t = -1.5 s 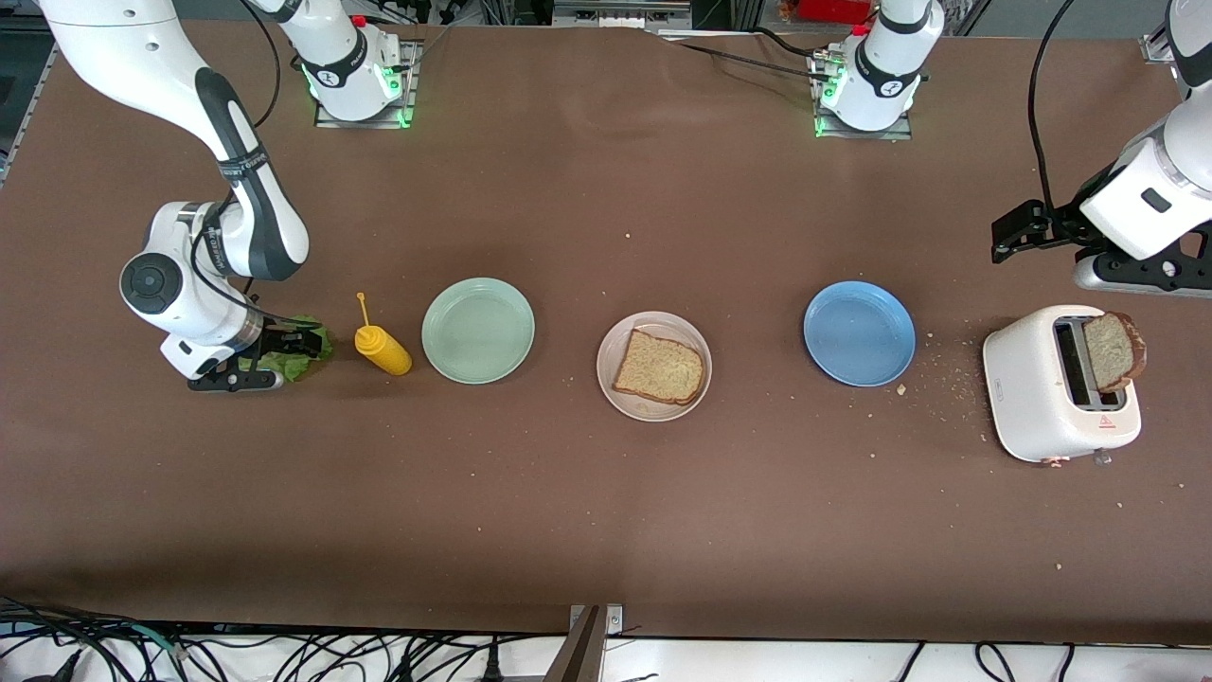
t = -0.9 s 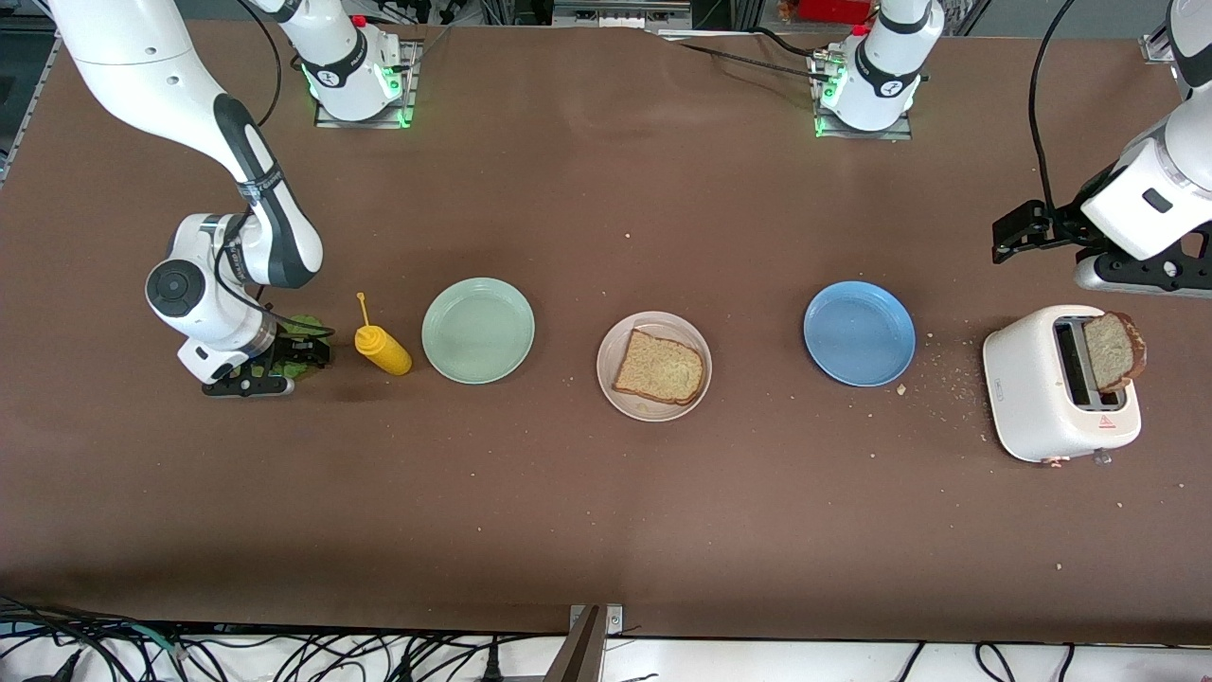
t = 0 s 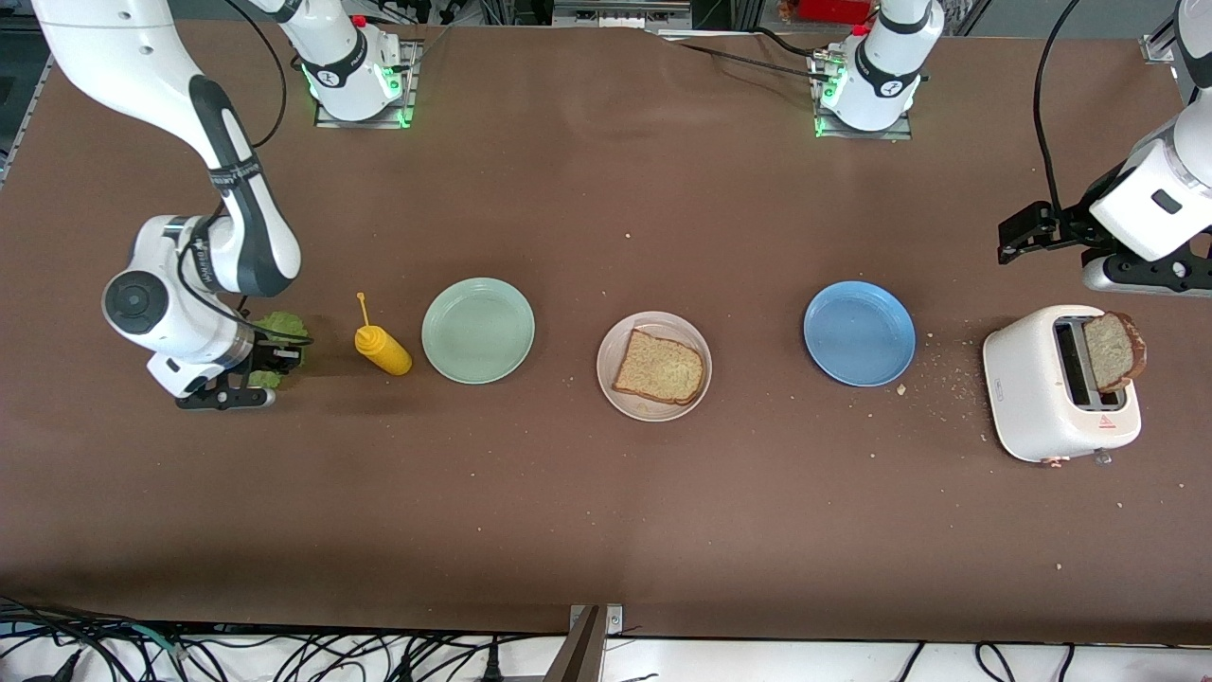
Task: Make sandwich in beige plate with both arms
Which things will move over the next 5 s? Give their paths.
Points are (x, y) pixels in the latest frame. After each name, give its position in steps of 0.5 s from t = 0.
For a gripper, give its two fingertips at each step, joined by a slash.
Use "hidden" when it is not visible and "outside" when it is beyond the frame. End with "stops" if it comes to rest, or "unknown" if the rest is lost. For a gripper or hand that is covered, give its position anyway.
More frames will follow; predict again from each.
green lettuce leaf: (275, 349) (288, 328) (301, 308) hidden hidden (613, 328) (629, 345) (635, 356) (636, 364) stops
robot's right gripper: (279, 369)/(281, 369) (260, 360)/(263, 360) (296, 339)/(299, 339) (451, 295)/(454, 295) (579, 309)/(581, 309) (636, 325)/(638, 324) (650, 345)/(652, 344) (657, 351)/(659, 350) (662, 357)/(664, 356) stops

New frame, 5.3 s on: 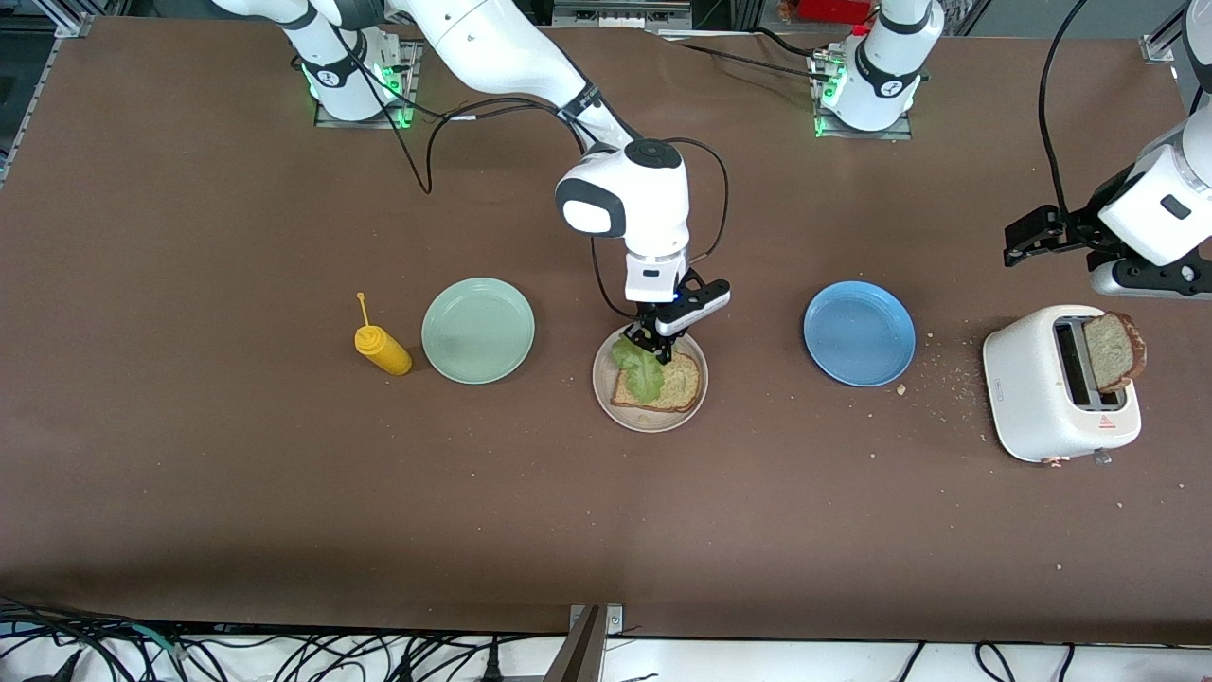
robot's right gripper: (662, 363)/(664, 362) (662, 374)/(671, 369) (650, 379)/(689, 357) (646, 379)/(693, 356) (612, 337)/(662, 320) (540, 315)/(594, 296) (479, 319)/(537, 305) (358, 311)/(418, 303) (265, 289)/(326, 284) (196, 260)/(268, 256) (140, 216)/(216, 216)

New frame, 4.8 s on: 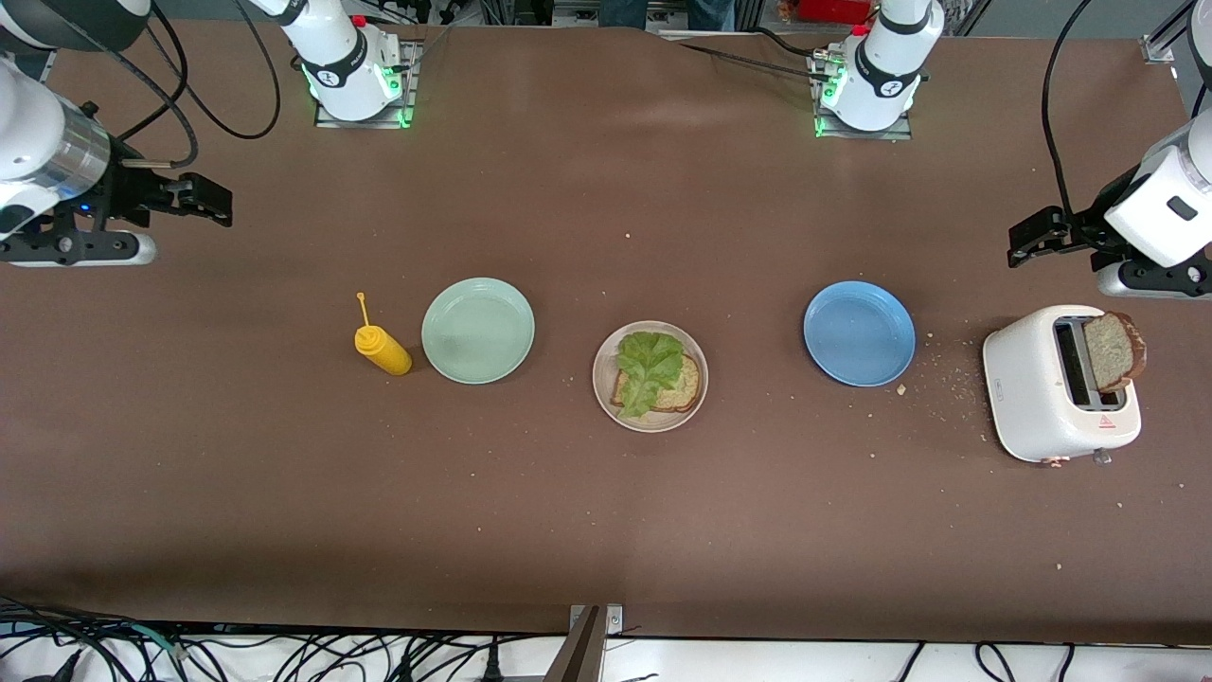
dark-crusted bread slice: (1112, 352) (1112, 352) (1112, 352) (1112, 352) (1112, 352) (1110, 352) (1108, 352) (1108, 351) (1112, 348) (1108, 346) (1047, 344)
robot's left gripper: (1013, 259)/(1090, 263) (1013, 259)/(1090, 263) (1013, 259)/(1090, 263) (1013, 259)/(1090, 263) (1074, 302)/(1148, 301) (1113, 375)/(1184, 371) (1101, 388)/(1168, 385) (1110, 357)/(1126, 356) (1118, 351)/(1126, 350) (1157, 331)/(1165, 331) (1069, 341)/(1076, 342)
robot's right gripper: (150, 221)/(225, 220) (121, 200)/(200, 201) (119, 204)/(198, 205) (115, 216)/(195, 217) (108, 221)/(188, 224) (110, 221)/(188, 224) (120, 228)/(197, 230) (122, 228)/(199, 230) (124, 230)/(200, 232) (126, 233)/(202, 235) (123, 239)/(198, 242)

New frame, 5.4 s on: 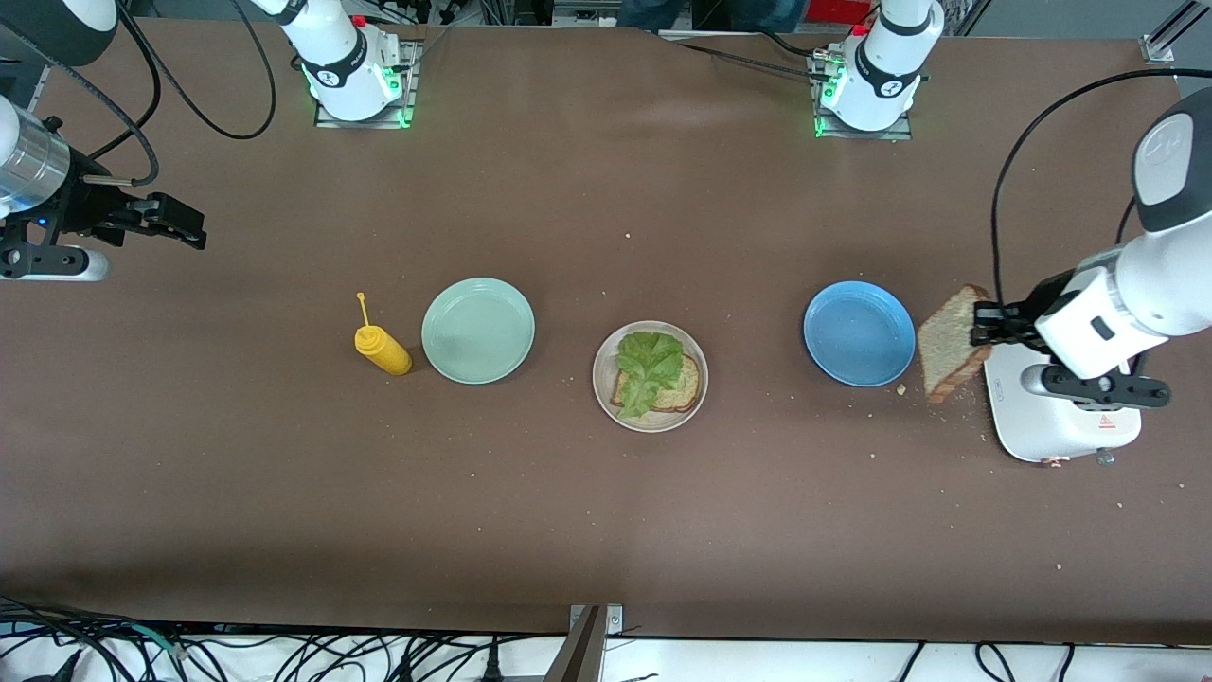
dark-crusted bread slice: (954, 343) (873, 339) (800, 355) (730, 370) (680, 370) (662, 375) (664, 384) (672, 390) stops
robot's left gripper: (976, 336)/(982, 337) (885, 337)/(890, 337) (818, 355)/(822, 356) (741, 375)/(745, 376) (694, 372)/(696, 372) (685, 384)/(687, 385) (679, 392)/(695, 398) (708, 393)/(738, 412) (763, 372)/(807, 400) (875, 350)/(937, 377) (930, 315)/(1006, 335)

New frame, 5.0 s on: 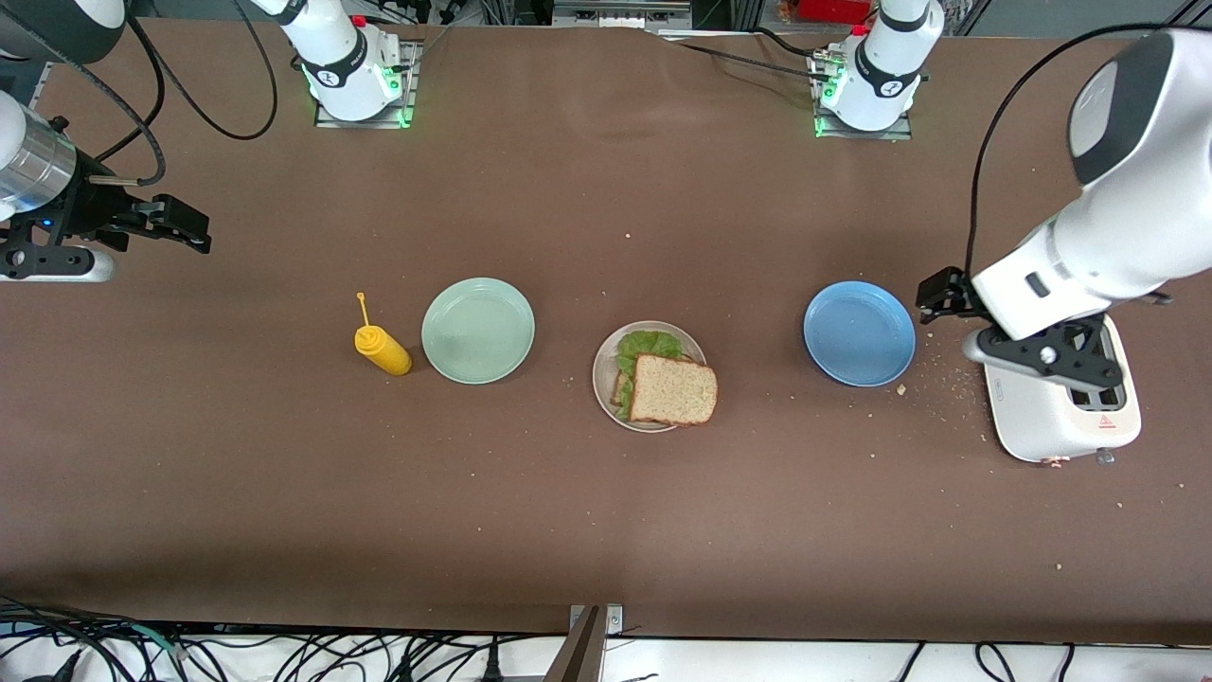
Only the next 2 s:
robot's left gripper: (930, 315)/(1006, 335) (964, 265)/(1043, 280) (975, 233)/(1055, 246) stops

